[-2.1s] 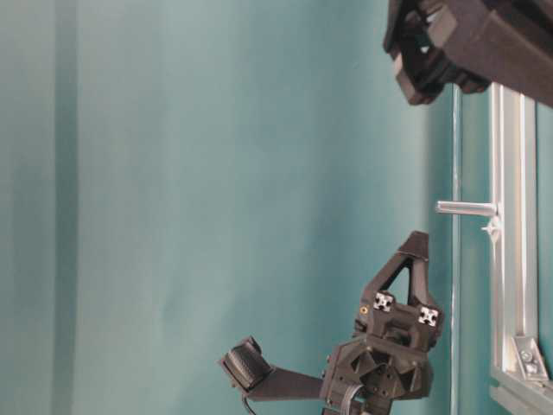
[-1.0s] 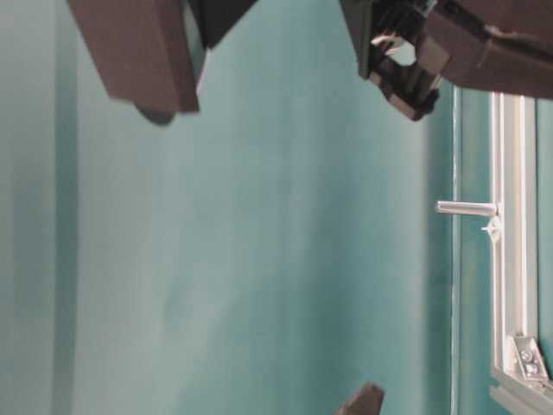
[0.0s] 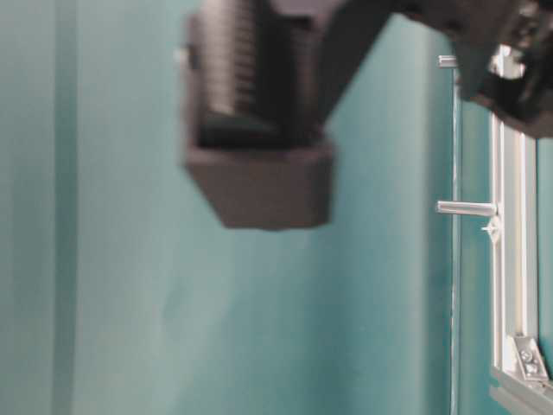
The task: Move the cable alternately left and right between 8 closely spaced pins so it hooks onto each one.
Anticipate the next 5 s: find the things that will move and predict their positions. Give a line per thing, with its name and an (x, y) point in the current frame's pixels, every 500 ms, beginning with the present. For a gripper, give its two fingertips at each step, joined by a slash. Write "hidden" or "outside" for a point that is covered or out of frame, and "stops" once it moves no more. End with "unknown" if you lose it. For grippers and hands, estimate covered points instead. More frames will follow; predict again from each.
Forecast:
robot's right gripper: outside outside outside outside outside outside outside outside outside outside (545, 17)/outside

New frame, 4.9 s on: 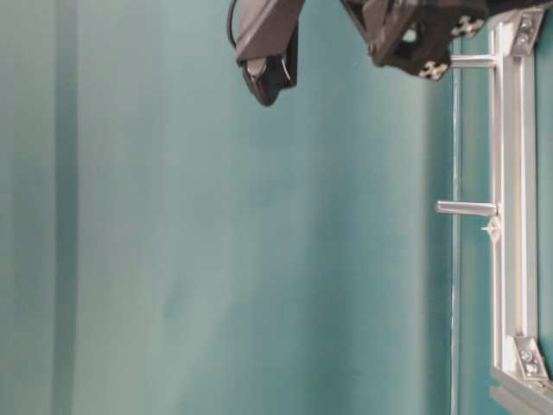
robot's right gripper: outside (537, 98)/(538, 77) outside outside outside outside outside outside outside outside outside

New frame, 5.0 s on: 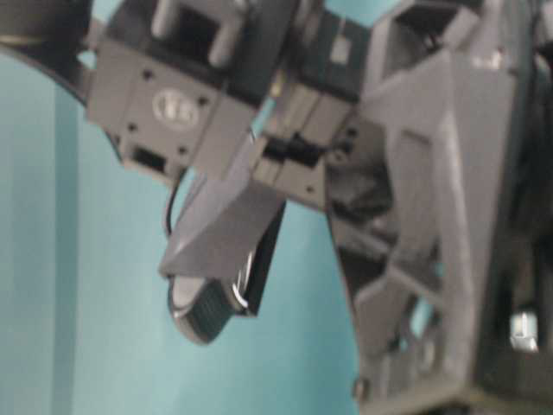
robot's right gripper: outside outside outside outside outside outside outside (549, 315)/(550, 290) (538, 343)/(541, 318) outside outside/(546, 413)

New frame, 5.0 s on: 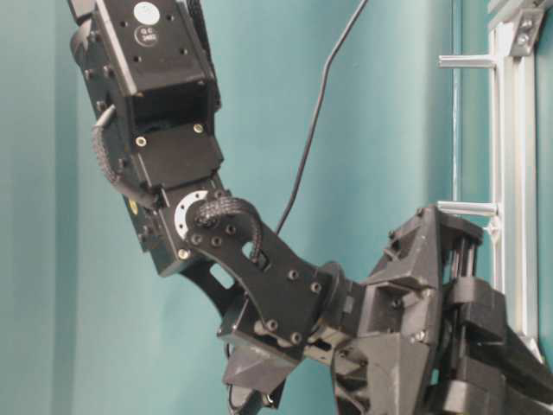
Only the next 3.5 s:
robot's right gripper: outside/(546, 413) outside outside outside outside outside outside outside

